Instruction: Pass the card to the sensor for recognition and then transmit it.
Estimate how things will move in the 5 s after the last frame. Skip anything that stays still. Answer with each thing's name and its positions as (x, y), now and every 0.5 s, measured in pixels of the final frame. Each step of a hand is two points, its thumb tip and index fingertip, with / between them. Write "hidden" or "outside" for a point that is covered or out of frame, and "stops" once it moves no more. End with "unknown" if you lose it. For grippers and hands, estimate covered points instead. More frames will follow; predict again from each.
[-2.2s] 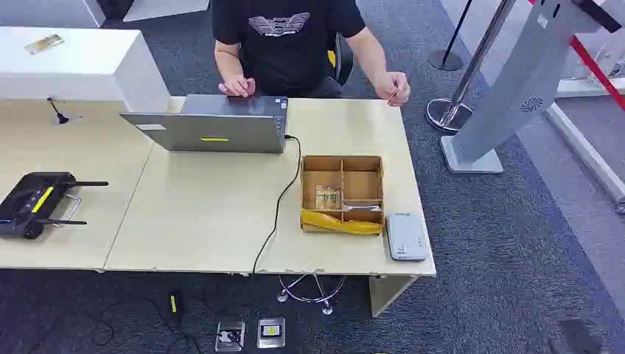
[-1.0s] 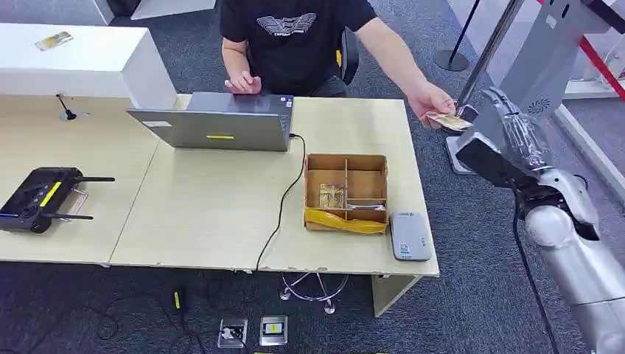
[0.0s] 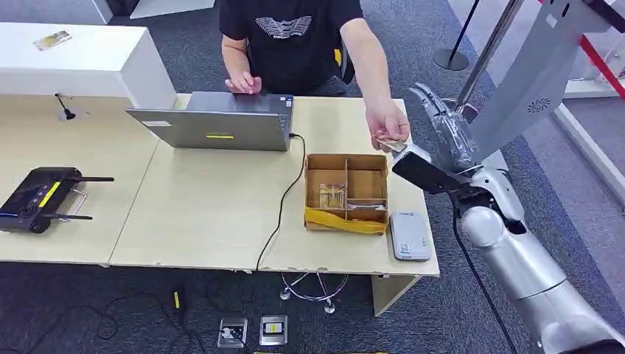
gold card: (396, 146) (394, 134) (393, 132) (402, 160) (420, 185) (429, 213) (427, 231) (421, 239) (414, 234) (419, 224) (436, 148)
human hand on the right: (398, 138)/(394, 144) (397, 121)/(397, 127) (386, 112)/(391, 119) (353, 127)/(359, 133) (348, 127)/(353, 133) (345, 127)/(350, 133) (344, 127)/(349, 133) (344, 127)/(349, 133) (344, 127)/(349, 133) (344, 127)/(349, 133) (351, 106)/(360, 115)
right robot hand: (414, 144)/(411, 89) (403, 136)/(397, 109) (395, 136)/(386, 130) (403, 162)/(395, 158) (417, 188)/(410, 184) (426, 217)/(420, 212) (424, 233)/(418, 228) (418, 243)/(410, 237) (410, 241)/(402, 234) (413, 230)/(407, 224) (430, 155)/(425, 149)

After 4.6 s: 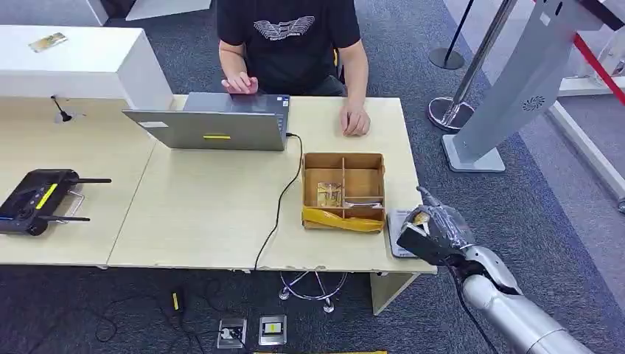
gold card: (421, 219) (439, 130) (406, 137) (376, 138) (359, 118) (346, 107) (341, 114) hidden hidden hidden hidden
human hand on the right: (344, 127)/(349, 133) (353, 101)/(363, 111) (356, 109)/(368, 126) (357, 113)/(369, 135) (349, 102)/(357, 114) (338, 96)/(343, 102) (326, 110)/(332, 119) (323, 113)/(332, 125) stops
right robot hand: (415, 225)/(408, 219) (434, 138)/(429, 131) (406, 144)/(398, 136) (384, 150)/(374, 137) (382, 157)/(373, 121) (390, 160)/(381, 111) (438, 174)/(438, 109) (372, 224)/(379, 147) (338, 240)/(331, 170) (323, 235)/(312, 169) (321, 231)/(311, 167)

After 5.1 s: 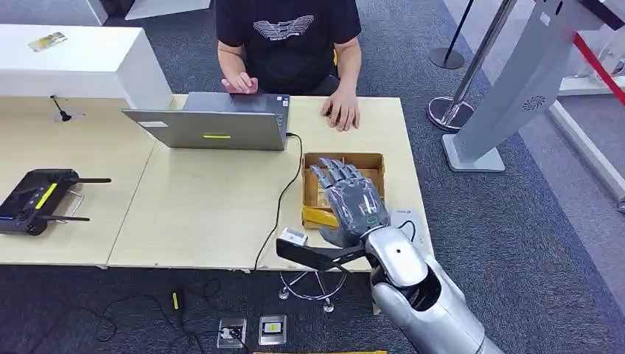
right robot hand: (321, 231)/(312, 167) (333, 227)/(329, 164) (346, 220)/(343, 160) (344, 220)/(341, 161) (335, 223)/(330, 165) (339, 214)/(333, 159) (329, 210)/(324, 153) (323, 206)/(319, 145) (331, 199)/(329, 128) (331, 208)/(325, 144) (338, 218)/(333, 157)

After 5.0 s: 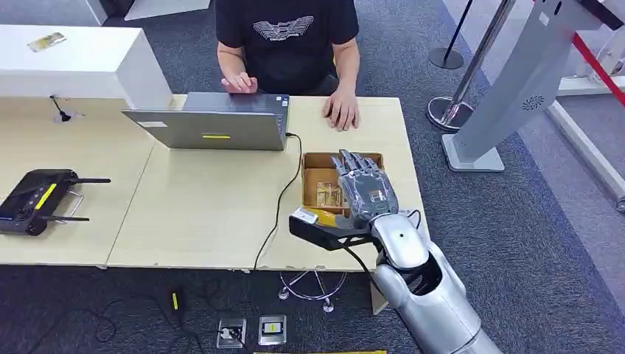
right robot hand: (338, 218)/(333, 157) (337, 219)/(331, 160) (334, 222)/(329, 164) (336, 222)/(331, 165) (341, 219)/(336, 163) (346, 217)/(342, 163) (346, 216)/(342, 168) (348, 212)/(345, 178) (353, 215)/(348, 169) (362, 215)/(358, 171) (363, 215)/(358, 173)

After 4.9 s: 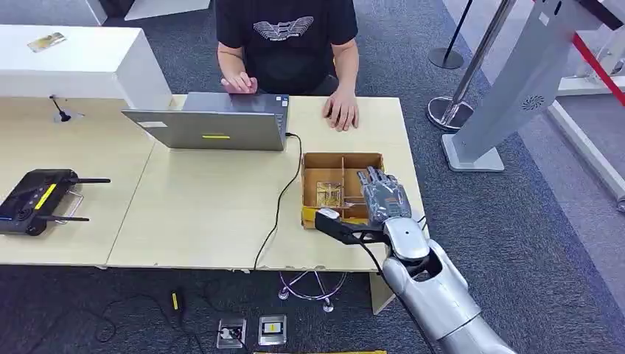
tan printed card: (363, 205) (363, 205) (363, 205) (363, 205) (363, 206) (351, 188) (307, 143) (278, 125) (278, 134) hidden hidden
human hand on the right: (324, 115)/(333, 125) (324, 115)/(333, 125) (324, 115)/(333, 125) (324, 115)/(333, 125) (324, 115)/(333, 125) (324, 115)/(333, 125) (323, 97)/(334, 110) (306, 81)/(312, 101) (291, 98)/(292, 117) (300, 103)/(303, 119) (323, 93)/(328, 108)
right robot hand: (363, 215)/(358, 173) (362, 215)/(357, 172) (363, 215)/(357, 173) (364, 214)/(359, 179) (368, 210)/(365, 198) (359, 191)/(356, 176) (316, 146)/(312, 126) (286, 128)/(281, 107) (285, 136)/(279, 116) (284, 147)/(279, 116) (288, 146)/(292, 99)
left robot hand: outside outside outside outside outside outside (188, 311)/(194, 285) (196, 312)/(203, 286) (201, 311)/(210, 286) (200, 309)/(209, 284) (196, 306)/(205, 281)

